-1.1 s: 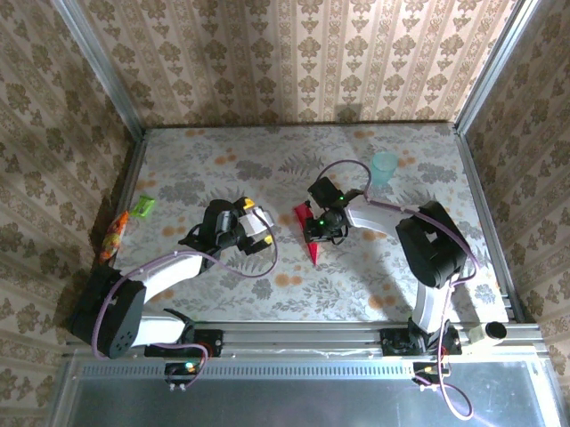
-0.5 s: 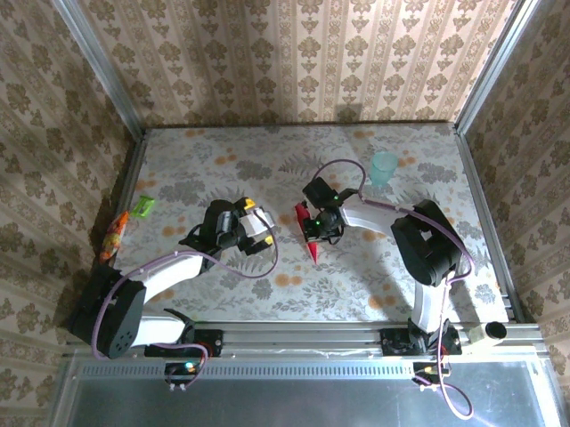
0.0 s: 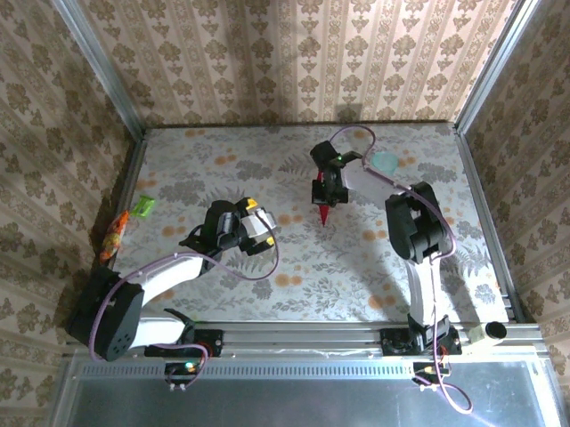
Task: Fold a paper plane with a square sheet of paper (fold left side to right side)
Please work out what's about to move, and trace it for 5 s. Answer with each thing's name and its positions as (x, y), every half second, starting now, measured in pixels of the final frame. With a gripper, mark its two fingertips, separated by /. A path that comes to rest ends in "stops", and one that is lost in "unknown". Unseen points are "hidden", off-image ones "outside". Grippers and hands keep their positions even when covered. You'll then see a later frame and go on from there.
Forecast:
robot's left gripper: (257, 206)/(271, 236) (259, 207)/(272, 237) (260, 208)/(273, 237) (260, 208)/(273, 238) (260, 208)/(273, 238) (259, 207)/(273, 237) (259, 208)/(273, 238) (259, 206)/(272, 236) (214, 187)/(242, 202) (178, 204)/(210, 206) (172, 213)/(203, 214)
robot's right gripper: (324, 203)/(324, 203) (327, 200)/(332, 200) (323, 200)/(337, 201) (323, 203)/(339, 202) (327, 198)/(345, 198) (371, 209)/(400, 214) (402, 212)/(434, 222) (394, 197)/(425, 202) (385, 198)/(415, 200) stops

